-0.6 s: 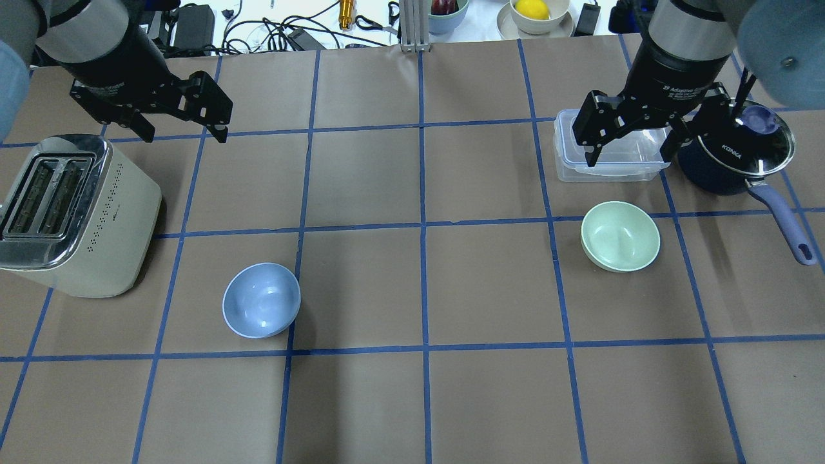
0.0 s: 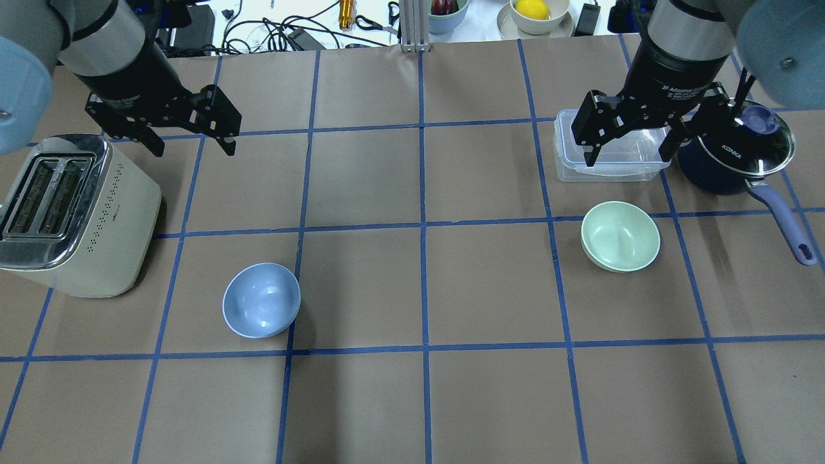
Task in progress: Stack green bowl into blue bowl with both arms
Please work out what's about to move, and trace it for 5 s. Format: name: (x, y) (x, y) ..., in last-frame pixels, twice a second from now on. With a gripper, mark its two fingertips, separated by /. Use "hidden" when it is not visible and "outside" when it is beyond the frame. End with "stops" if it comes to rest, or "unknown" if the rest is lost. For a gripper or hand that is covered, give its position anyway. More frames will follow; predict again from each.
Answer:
blue bowl: (262, 300) (262, 300) (262, 300) (262, 300) (264, 282) (321, 238) (386, 199) (408, 199) (416, 201) stops
green bowl: (620, 236) (620, 236) (620, 236) (620, 236) (620, 236) (619, 236) (618, 232) (622, 211) (619, 179) (556, 160) (474, 153)
robot's left gripper: (164, 153)/(230, 151) (224, 243)/(278, 241) (269, 292)/(319, 294) (274, 304)/(311, 307) (294, 295)/(301, 295) (350, 239)/(353, 239) (424, 189)/(427, 188) (440, 199)/(442, 199) (409, 173)/(440, 169) (282, 136)/(335, 136) (188, 138)/(248, 140)
robot's right gripper: (590, 161)/(659, 158) (589, 161)/(657, 157) (629, 155)/(693, 158) (639, 183)/(693, 187) (621, 217)/(670, 219) (619, 236)/(665, 237) (640, 241)/(648, 242) (656, 218)/(659, 218) (651, 189)/(654, 189) (597, 168)/(600, 168) (502, 168)/(505, 168)

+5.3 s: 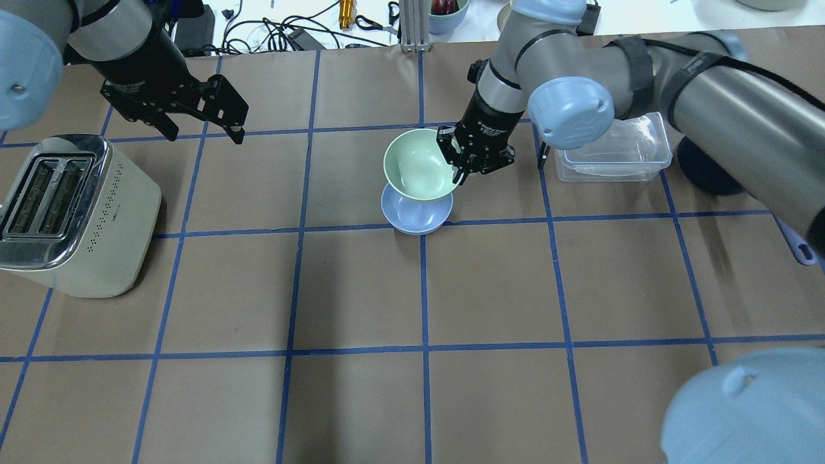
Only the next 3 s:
green bowl: (423, 164) (410, 178) (411, 185) (414, 190) stops
robot's left gripper: (178, 137)/(239, 139) (190, 144)/(253, 150) stops
robot's right gripper: (459, 179)/(461, 180) (442, 194)/(445, 194) (444, 198)/(446, 198) (447, 196)/(459, 198) (453, 162)/(499, 175) (520, 153)/(578, 157) (572, 152)/(638, 154)

